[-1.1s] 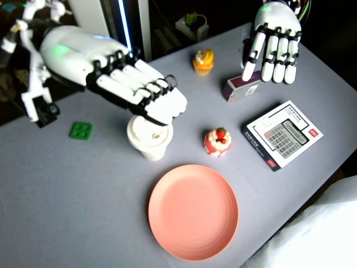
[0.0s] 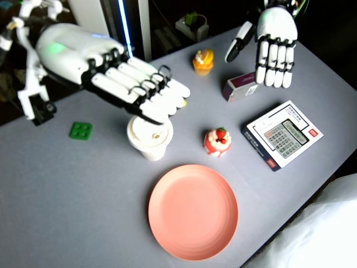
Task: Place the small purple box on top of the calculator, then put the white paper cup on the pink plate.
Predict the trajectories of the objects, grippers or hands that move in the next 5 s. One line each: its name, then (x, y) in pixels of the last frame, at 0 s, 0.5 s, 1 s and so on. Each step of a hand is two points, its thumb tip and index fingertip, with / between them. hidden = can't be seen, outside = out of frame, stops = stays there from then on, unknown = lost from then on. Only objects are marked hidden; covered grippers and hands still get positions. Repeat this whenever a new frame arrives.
small purple box: (243, 86) (243, 86) (240, 83) (262, 86) (279, 95) (283, 114) (285, 127) stops
white paper cup: (150, 136) (150, 136) (150, 136) (150, 136) (150, 136) (150, 136) (150, 136) (150, 136) (150, 136) (151, 136) (161, 140)
left robot hand: (143, 85)/(187, 93) (143, 86)/(188, 96) (143, 87)/(188, 96) (143, 87)/(187, 97) (143, 88)/(187, 98) (143, 89)/(187, 99) (143, 92)/(186, 102) (145, 100)/(184, 109) (147, 108)/(183, 118) (152, 119)/(186, 135) (163, 129)/(200, 151)
right robot hand: (228, 60)/(259, 82) (231, 73)/(249, 97) (234, 77)/(242, 101) (254, 80)/(265, 105) (269, 87)/(287, 113) (270, 104)/(298, 133) (270, 110)/(309, 137) (268, 92)/(320, 106) (267, 77)/(330, 78) stops

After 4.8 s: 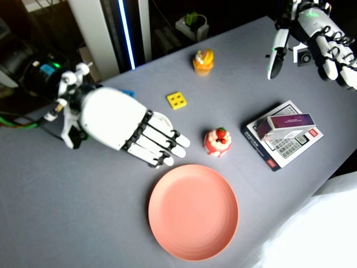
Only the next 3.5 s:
white paper cup: (151, 136) (170, 145) (194, 164) (198, 191) (197, 192) (198, 189) stops
left robot hand: (154, 124)/(187, 144) (171, 134)/(212, 157) (190, 154)/(231, 180) (192, 178)/(231, 216) (191, 173)/(243, 226) (197, 162)/(245, 214) (191, 144)/(241, 186) (167, 115)/(226, 134)
right robot hand: (271, 78)/(332, 78) (269, 78)/(328, 79) (270, 78)/(327, 79) (268, 79)/(325, 78) (267, 75)/(327, 70) (266, 76)/(325, 70) (265, 72)/(325, 66) (264, 61)/(326, 56)

